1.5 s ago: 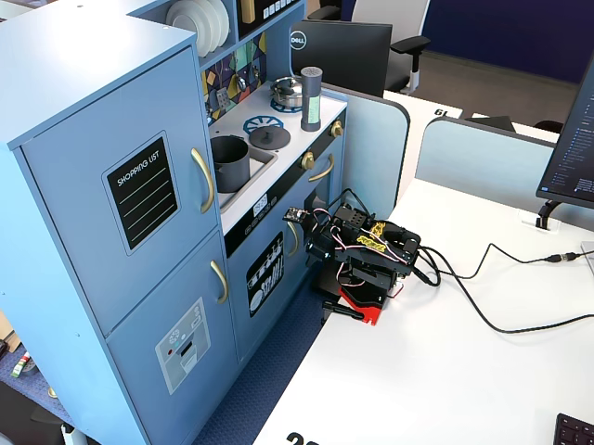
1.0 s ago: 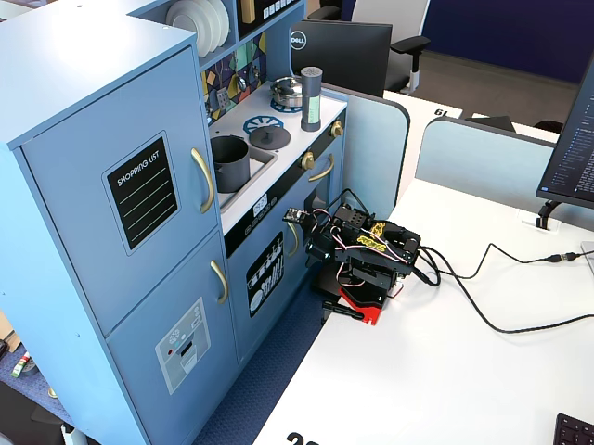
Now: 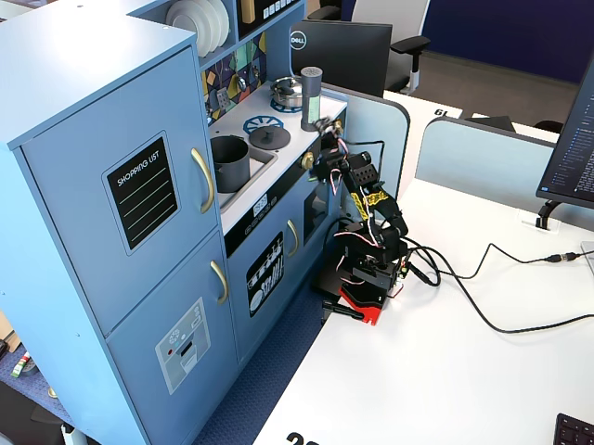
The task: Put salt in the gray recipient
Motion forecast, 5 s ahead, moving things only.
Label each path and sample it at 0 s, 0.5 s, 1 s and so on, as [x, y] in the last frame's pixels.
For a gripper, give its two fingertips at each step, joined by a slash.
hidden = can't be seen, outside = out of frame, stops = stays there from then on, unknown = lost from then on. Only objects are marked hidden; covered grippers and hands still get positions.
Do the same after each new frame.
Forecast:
gray cylindrical salt shaker: [311, 99] [311, 99] [311, 99] [311, 99] [311, 99] [311, 99] [308, 96] [305, 91] [283, 80] [235, 106] [231, 116]
black robot gripper: [309, 181]/[314, 179] [306, 157]/[319, 155] [303, 132]/[324, 130] [299, 113]/[326, 111] [296, 102]/[321, 100] [291, 95]/[316, 92] [293, 91]/[314, 89] [291, 83]/[313, 83] [268, 72]/[290, 74] [219, 91]/[241, 102] [215, 99]/[232, 116]

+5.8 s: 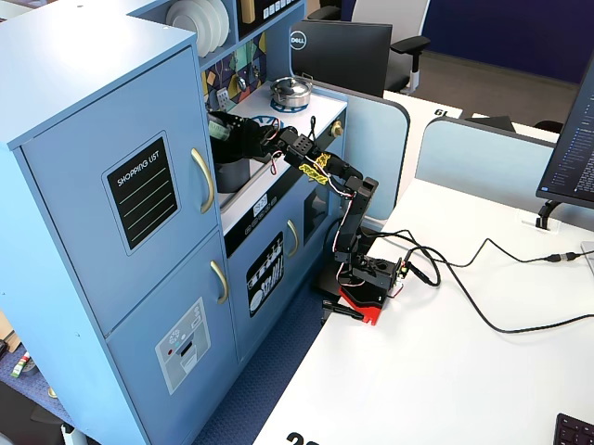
gray cylindrical salt shaker: [226, 133] [222, 130] [219, 128] [223, 119] [233, 107] [253, 91] [299, 75] [313, 80] [310, 93] [309, 99] [308, 101]
black robot gripper: [210, 113]/[216, 139] [208, 109]/[213, 136] [206, 105]/[209, 134] [212, 98]/[215, 125] [224, 87]/[228, 113] [246, 74]/[253, 97] [288, 67]/[305, 75] [299, 76]/[320, 75] [295, 87]/[317, 86] [290, 94]/[316, 91] [289, 100]/[318, 96]

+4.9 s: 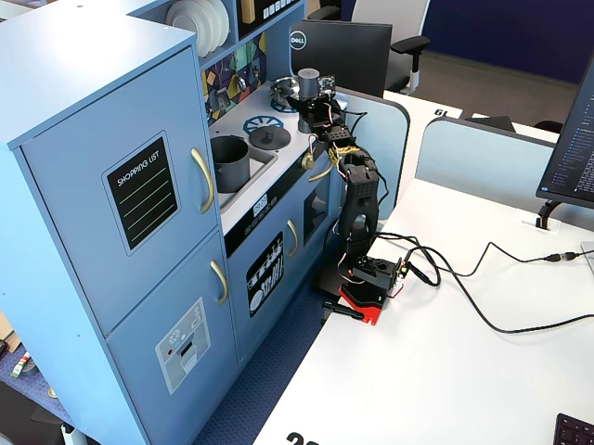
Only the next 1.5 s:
black robot gripper: [286, 97]/[316, 94] [300, 120]/[320, 117] [302, 180]/[307, 179] [293, 238]/[297, 237]

